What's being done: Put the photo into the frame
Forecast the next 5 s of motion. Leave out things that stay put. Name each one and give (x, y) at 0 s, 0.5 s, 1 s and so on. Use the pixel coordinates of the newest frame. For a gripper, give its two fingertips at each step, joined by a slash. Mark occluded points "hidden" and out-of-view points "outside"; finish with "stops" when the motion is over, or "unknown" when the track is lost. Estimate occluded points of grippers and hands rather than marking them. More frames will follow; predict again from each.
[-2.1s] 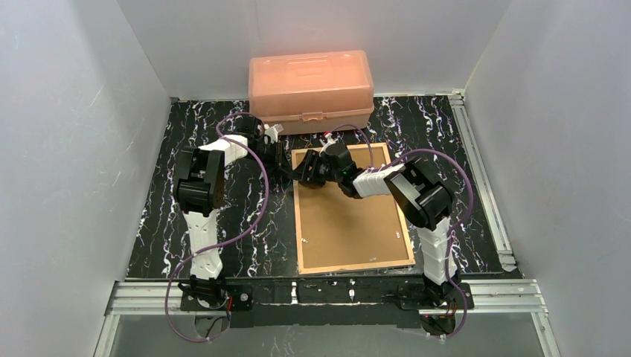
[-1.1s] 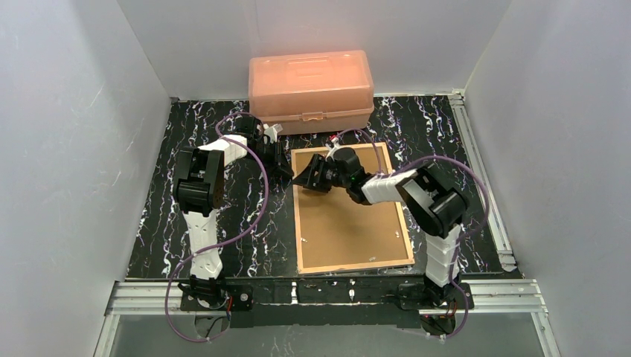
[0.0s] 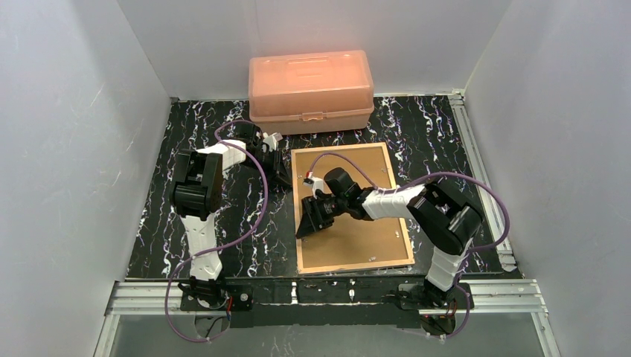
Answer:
wooden picture frame: (348, 205) (348, 205) (348, 205) (348, 205) (348, 205) (331, 205) (307, 209) (305, 202) (310, 196) stops
robot's left gripper: (291, 184)/(292, 184) (291, 184)/(292, 183) (286, 184)/(289, 183) (274, 212)/(277, 217) (283, 229)/(283, 235) (284, 242)/(284, 247) (272, 256)/(272, 261) (290, 242)/(292, 250) (258, 192)/(266, 200) (227, 168)/(235, 167) (236, 180)/(239, 179)
robot's right gripper: (296, 236)/(305, 233) (293, 240)/(301, 237) (295, 207)/(308, 204) (372, 153)/(394, 162) (374, 155)/(393, 168) (343, 146)/(361, 156) (284, 149)/(303, 154) (293, 148)/(313, 151) (347, 175)/(370, 182) (364, 189)/(386, 201) (367, 183)/(386, 197)

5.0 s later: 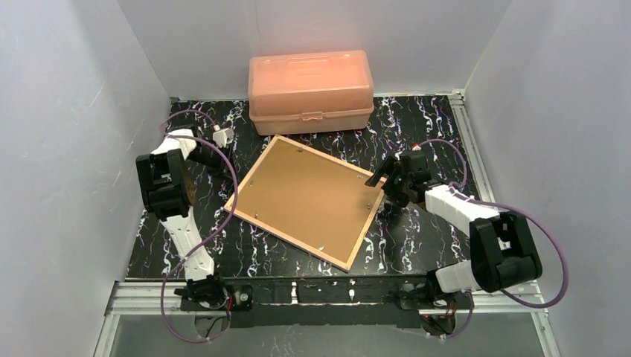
wooden picture frame: (310, 196) (314, 199) (328, 209) stops
robot's left gripper: (236, 180)/(239, 180) (244, 191)/(246, 191) (252, 215)/(253, 215) (252, 203)/(254, 203) (255, 204)/(256, 204) (257, 220)/(258, 220) (259, 215)/(260, 215) (258, 210)/(261, 210) stops
robot's right gripper: (367, 183)/(386, 197) (371, 170)/(390, 184) (351, 171)/(372, 180) (387, 183)/(408, 198) (378, 175)/(396, 191) (370, 159)/(388, 173) (342, 153)/(362, 160) (280, 203)/(297, 203) (262, 210)/(278, 208) (256, 217)/(271, 217) (251, 220)/(266, 219)

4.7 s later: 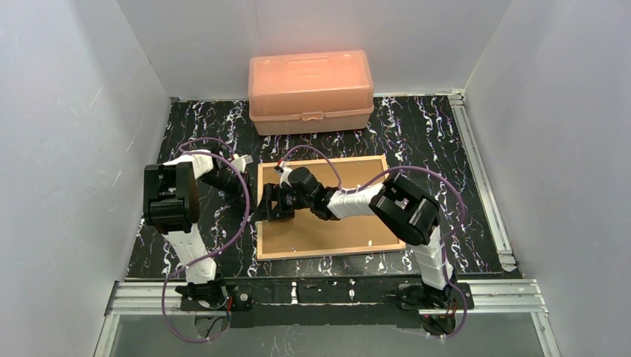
wooden picture frame: (326, 205) (326, 205) (326, 205) (326, 205) (326, 205) (326, 205) (327, 205) (307, 207) (288, 213) stops
robot's left gripper: (256, 210)/(258, 209) (256, 210)/(257, 209) (256, 210)/(257, 209) (257, 210)/(257, 209) (252, 211)/(253, 211) (248, 232)/(249, 233) (255, 237)/(256, 238) (249, 252)/(250, 253) (265, 239)/(268, 244) (228, 187)/(233, 191) (214, 197)/(216, 198)
robot's right gripper: (252, 218)/(267, 218) (250, 220)/(265, 220) (249, 221)/(264, 220) (247, 221)/(262, 220) (264, 199)/(281, 198) (379, 166)/(401, 179) (376, 169)/(394, 183) (332, 149)/(351, 159) (307, 155)/(328, 161) (351, 169)/(373, 179) (347, 205)/(365, 220)

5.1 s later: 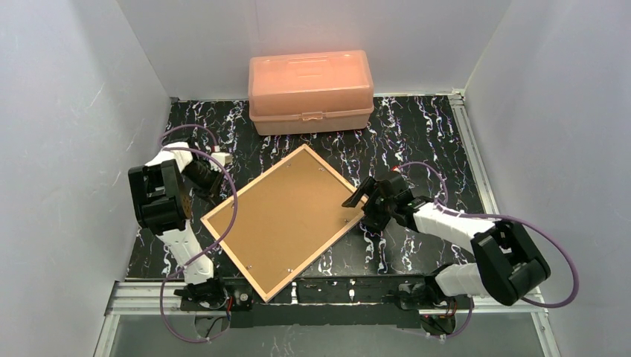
wooden picture frame: (287, 214) (297, 214) (314, 214) stops
robot's left gripper: (217, 205)/(219, 206) (233, 223)/(234, 223) (253, 234)/(254, 235) (252, 216)/(254, 216) (257, 216)/(261, 215) (260, 216)/(261, 216) (260, 216)/(261, 216) (260, 216)/(260, 216) (260, 216)/(260, 216) (258, 215)/(259, 215) (257, 220)/(258, 220)
robot's right gripper: (345, 204)/(362, 220) (350, 178)/(364, 195) (356, 156)/(371, 173) (324, 168)/(345, 174) (269, 231)/(288, 224) (251, 239)/(268, 231) (249, 245)/(267, 237) (247, 246)/(264, 238) (244, 247)/(261, 240) (246, 243)/(264, 233) (248, 254)/(267, 246)

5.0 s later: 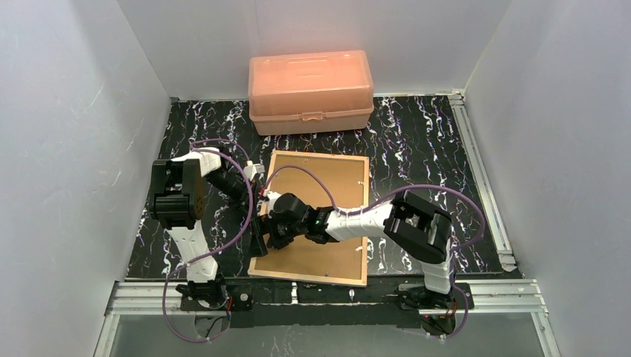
wooden picture frame: (314, 214) (314, 214) (314, 214) (314, 214) (314, 214) (314, 214) (314, 214) (313, 213) (304, 208) (286, 210) (288, 208)
robot's left gripper: (257, 221)/(258, 221) (257, 222)/(258, 222) (257, 222)/(258, 222) (257, 223)/(257, 223) (257, 224)/(257, 224) (246, 226)/(246, 227) (246, 254)/(246, 254) (250, 255)/(251, 255) (257, 262)/(257, 262) (258, 269)/(258, 270) (282, 242)/(282, 243)
robot's right gripper: (248, 254)/(266, 246) (243, 254)/(262, 246) (240, 251)/(259, 244) (240, 251)/(259, 244) (240, 252)/(259, 243) (256, 222)/(275, 215) (355, 171)/(378, 180) (347, 174)/(367, 183) (317, 164)/(338, 169) (285, 161)/(306, 163) (306, 160)/(330, 160)

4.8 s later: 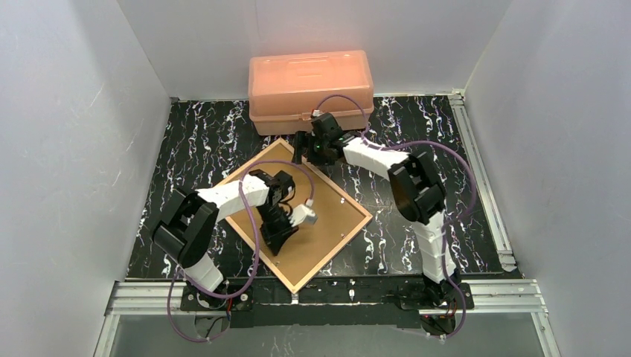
wooden picture frame: (288, 208) (288, 208) (288, 208) (288, 208) (289, 209) (299, 212) (307, 213) (315, 214) stops
robot's left gripper: (275, 255)/(276, 255) (247, 201)/(247, 201) (218, 185)/(219, 185) (219, 184)/(222, 184) (219, 181)/(221, 181) (231, 190)/(232, 190) (245, 200)/(245, 200) stops
robot's right gripper: (293, 162)/(315, 163) (325, 178)/(349, 179) (275, 203)/(295, 197) (263, 206)/(281, 198) (260, 210)/(277, 202) (257, 214)/(272, 206) (251, 226)/(264, 218) (247, 233)/(260, 224) stops

